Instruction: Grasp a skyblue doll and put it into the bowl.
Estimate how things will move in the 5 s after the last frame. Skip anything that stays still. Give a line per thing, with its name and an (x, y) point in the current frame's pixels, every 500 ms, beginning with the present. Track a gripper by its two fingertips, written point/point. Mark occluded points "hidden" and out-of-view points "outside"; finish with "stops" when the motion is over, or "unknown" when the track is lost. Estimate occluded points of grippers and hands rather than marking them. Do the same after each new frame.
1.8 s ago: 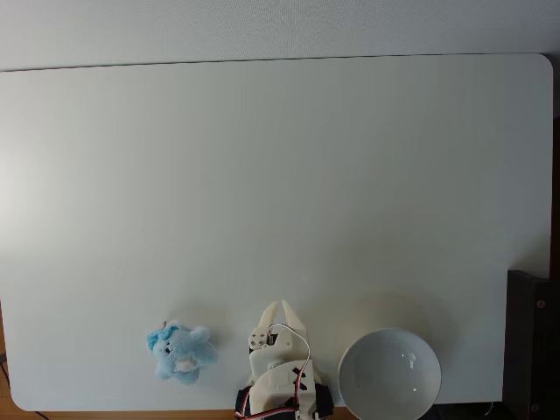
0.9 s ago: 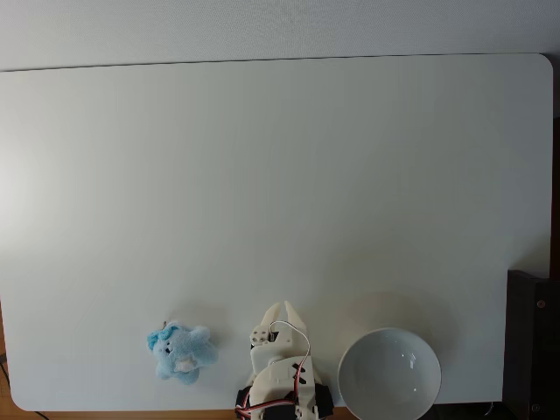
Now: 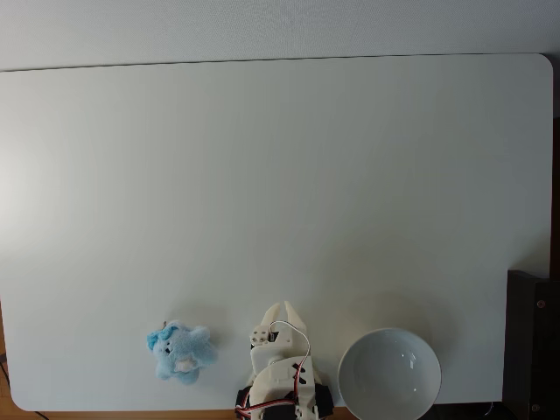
gripper: (276, 276)/(276, 276) (276, 276)/(276, 276) (273, 280)/(273, 280) (268, 291)/(268, 291) (268, 300)/(268, 300) (234, 313)/(228, 274) (149, 354)/(161, 314) (106, 380)/(138, 351) (130, 348)/(169, 341) (145, 342)/(187, 342) (163, 339)/(209, 348)

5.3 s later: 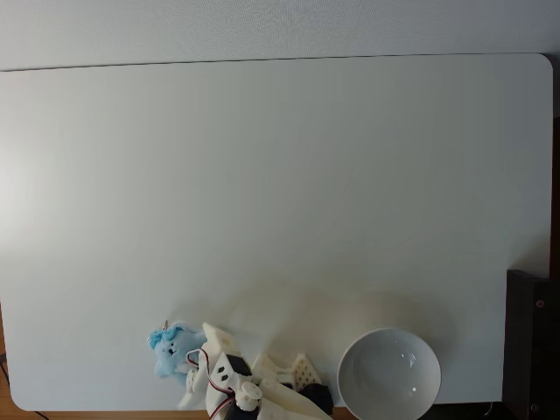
skyblue plush doll: (181, 354) (181, 354) (181, 354) (181, 354) (181, 354) (180, 352) (179, 350) (177, 344) (172, 332) (170, 325) (172, 326)
gripper: (166, 337)/(211, 348) (167, 334)/(210, 345) (167, 334)/(211, 345) (167, 334)/(210, 345) (166, 335)/(213, 341) (167, 335)/(213, 341) (167, 335)/(213, 341) (163, 328)/(165, 328) (162, 328)/(164, 329) (141, 336)/(159, 336) (130, 350)/(171, 340)

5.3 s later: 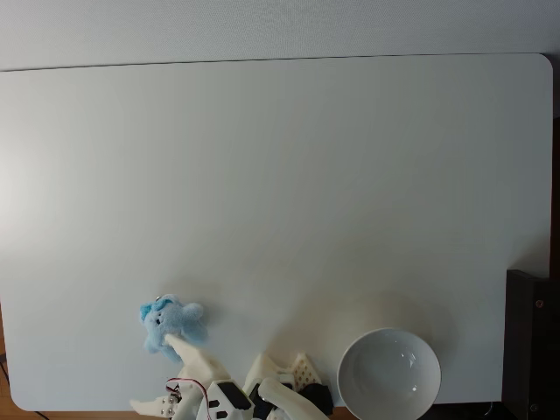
skyblue plush doll: (173, 326) (173, 326) (173, 326) (173, 326) (173, 326) (174, 318) (174, 291) (176, 265) stops
gripper: (120, 357)/(162, 343) (117, 321)/(168, 329) (129, 320)/(179, 330) (153, 312)/(216, 334) (161, 299)/(221, 324) (162, 293)/(195, 308) (158, 287)/(164, 290) (154, 264)/(160, 266) (166, 262)/(201, 274) (164, 216)/(207, 256) (179, 232)/(229, 289)

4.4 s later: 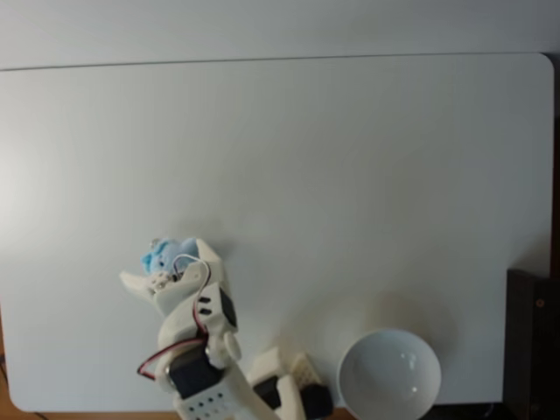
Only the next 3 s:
skyblue plush doll: (179, 268) (179, 268) (178, 267) (176, 268) (201, 288) (225, 308) (245, 324)
gripper: (157, 217)/(198, 248) (176, 232)/(227, 289) (180, 245)/(229, 298) (176, 239)/(227, 276) (172, 231)/(181, 237) (154, 229)/(165, 236) (265, 282)/(271, 288)

